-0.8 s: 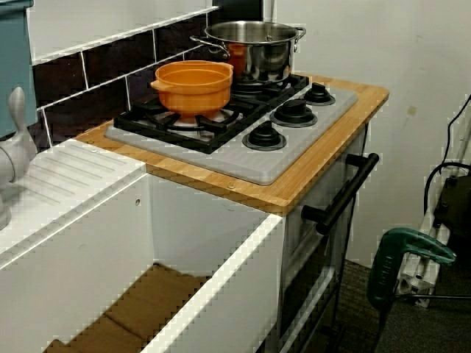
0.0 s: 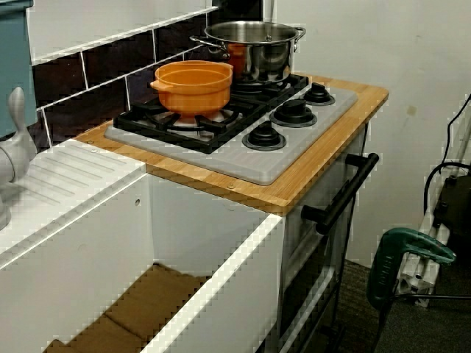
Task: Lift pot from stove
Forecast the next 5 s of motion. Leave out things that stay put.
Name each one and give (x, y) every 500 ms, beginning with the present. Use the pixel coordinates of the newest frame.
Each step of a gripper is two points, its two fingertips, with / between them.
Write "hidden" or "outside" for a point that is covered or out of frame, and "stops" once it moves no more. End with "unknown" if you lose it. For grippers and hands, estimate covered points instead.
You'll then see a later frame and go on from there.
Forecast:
orange pot: (193, 88) (193, 88) (193, 88) (193, 88) (192, 91) (192, 91) (199, 73) (206, 55) (210, 34) (213, 14) (210, 4)
black robot gripper: outside outside (198, 40)/(224, 51) (196, 59)/(223, 69) (198, 82)/(217, 94) (201, 98)/(212, 111) (208, 79)/(218, 91) (214, 60)/(223, 70) (217, 38)/(227, 48) (219, 21)/(229, 29) outside

